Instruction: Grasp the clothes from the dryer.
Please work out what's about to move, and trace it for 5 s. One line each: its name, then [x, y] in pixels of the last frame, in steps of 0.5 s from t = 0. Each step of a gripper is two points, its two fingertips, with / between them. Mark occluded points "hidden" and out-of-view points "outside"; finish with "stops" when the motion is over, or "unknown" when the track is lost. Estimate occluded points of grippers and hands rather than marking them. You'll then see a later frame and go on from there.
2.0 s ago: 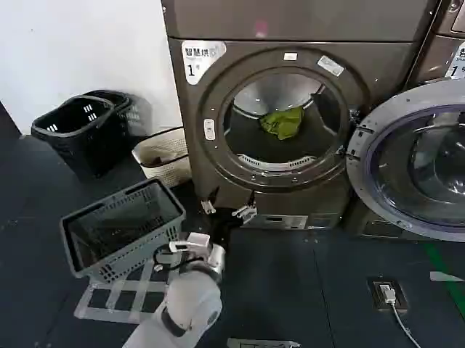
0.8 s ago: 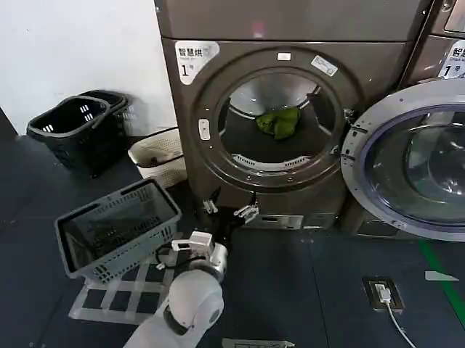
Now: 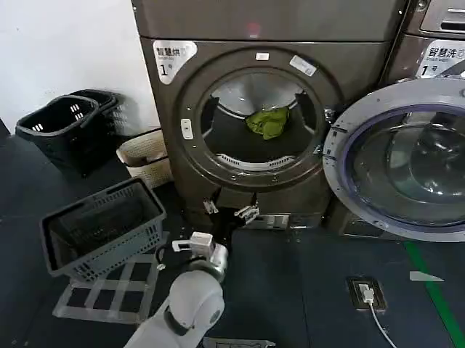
green cloth: [268, 123] [260, 123] [252, 123] [246, 123] [240, 123] [238, 124] [238, 128] [236, 132] [236, 138] [235, 144] [234, 152]
black two-finger gripper: [221, 187]/[256, 191] [220, 185]/[255, 190] [219, 184]/[254, 188] [216, 182]/[251, 186] [213, 181]/[248, 185] [210, 178]/[245, 181] [206, 178]/[241, 179] [203, 175]/[238, 177] [201, 175]/[237, 175] [199, 174]/[235, 174] [197, 173]/[233, 172]

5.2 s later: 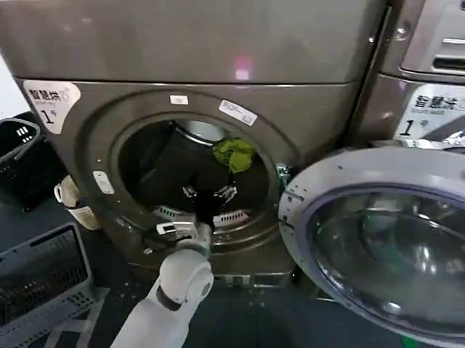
green cloth: [234, 154] [231, 169] [229, 183] [229, 189] hidden hidden hidden hidden hidden hidden hidden
black two-finger gripper: [197, 172]/[232, 171] [196, 171]/[231, 170] [195, 170]/[230, 169] [195, 170]/[230, 169] [194, 170]/[229, 168] [192, 169]/[227, 167] [191, 169]/[226, 167] [193, 167]/[227, 165] [203, 157]/[234, 156] [209, 152]/[237, 153] [212, 151]/[238, 151]

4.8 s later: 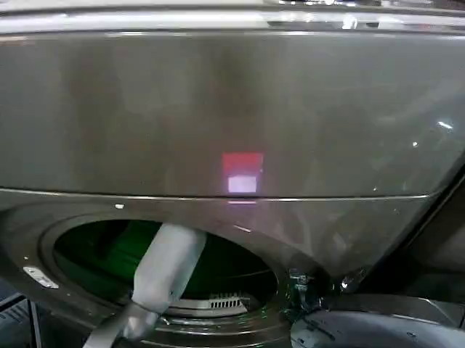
black two-finger gripper: [212, 151]/[239, 152] [212, 150]/[237, 151] [214, 150]/[236, 152] [215, 157]/[237, 159] [216, 164]/[236, 167] [220, 168]/[234, 171] [225, 172]/[231, 174] [226, 174]/[229, 174] [223, 168]/[226, 169] [220, 163]/[223, 164] [211, 160]/[214, 161]

